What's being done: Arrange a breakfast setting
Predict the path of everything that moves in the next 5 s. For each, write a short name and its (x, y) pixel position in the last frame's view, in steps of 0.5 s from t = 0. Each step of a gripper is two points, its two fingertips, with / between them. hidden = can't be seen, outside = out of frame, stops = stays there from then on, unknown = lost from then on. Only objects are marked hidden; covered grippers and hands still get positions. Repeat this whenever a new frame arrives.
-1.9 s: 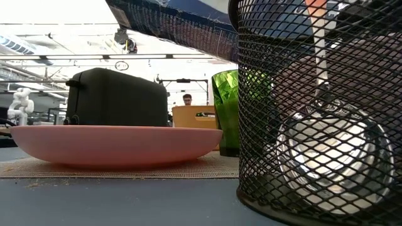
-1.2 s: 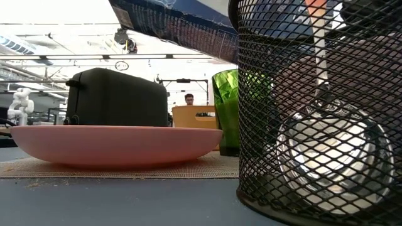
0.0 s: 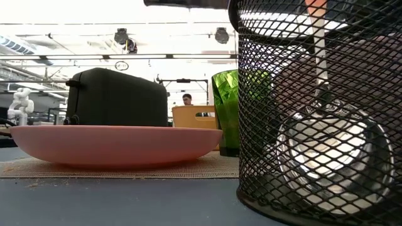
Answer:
robot's right gripper: (333, 12)/(296, 45) (333, 8)/(296, 42) (333, 5)/(296, 40) (333, 4)/(296, 40) (329, 7)/(295, 42) (317, 11)/(290, 45) outside/(272, 22) outside outside outside outside

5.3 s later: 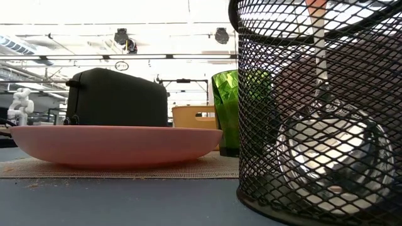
blue carton: hidden hidden hidden hidden (250, 16) (269, 31) (284, 59) (288, 85) (290, 98) stops
robot's left gripper: outside outside outside outside (156, 0)/outside stops
robot's right gripper: outside outside outside outside outside (291, 5)/(300, 9) (300, 43)/(311, 43) (297, 77)/(308, 78) (300, 88)/(311, 89) (297, 86)/(308, 88) (293, 86)/(311, 88)

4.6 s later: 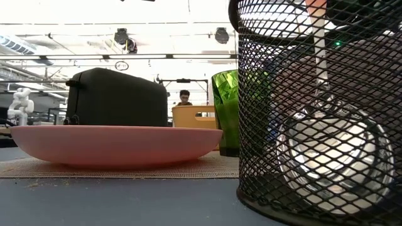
robot's left gripper: (156, 1)/outside (156, 1)/outside (156, 1)/outside (156, 1)/outside (156, 1)/outside (155, 2)/outside (155, 2)/outside (155, 2)/outside outside outside outside
robot's right gripper: (296, 86)/(308, 88) (292, 86)/(312, 88) (284, 81)/(303, 87) (282, 75)/(301, 82) (283, 59)/(300, 70) (279, 45)/(293, 55) (280, 22)/(293, 36) outside/(285, 7) outside outside/(244, 25) outside/(241, 27)

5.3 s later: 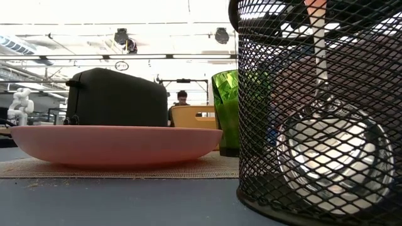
robot's left gripper: outside outside outside (140, 24)/(150, 15) (129, 57)/(142, 53) (135, 77)/(148, 76) (137, 78)/(146, 76) (136, 82)/(145, 81) (137, 83)/(146, 82) stops

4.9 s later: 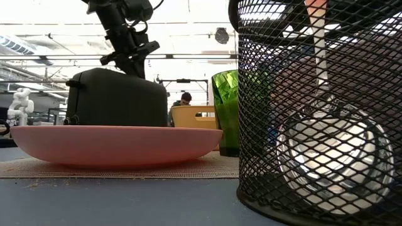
bagel half: hidden hidden hidden (137, 61) (137, 35) (138, 20) (137, 33) (130, 69) (128, 108) hidden hidden
robot's left gripper: (140, 83)/(144, 82) (142, 83)/(145, 82) (141, 73)/(144, 73) (135, 52)/(138, 50) (137, 30)/(139, 26) (142, 20)/(143, 14) (153, 30)/(154, 23) (151, 64)/(152, 57) (154, 99)/(154, 94) (155, 110)/(155, 107) (155, 113)/(154, 106)

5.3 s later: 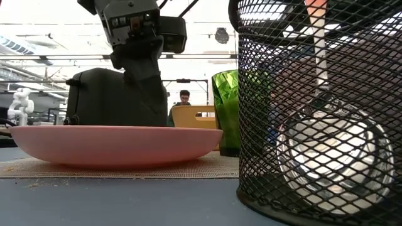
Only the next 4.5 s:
robot's left gripper: (159, 114)/(160, 104) (171, 95)/(174, 78) (221, 46)/(227, 29) (228, 31)/(234, 23) (224, 34)/(234, 26) (226, 31)/(236, 22) (212, 58)/(223, 48) (213, 96)/(223, 94) (210, 122)/(219, 126) (209, 122)/(219, 126)

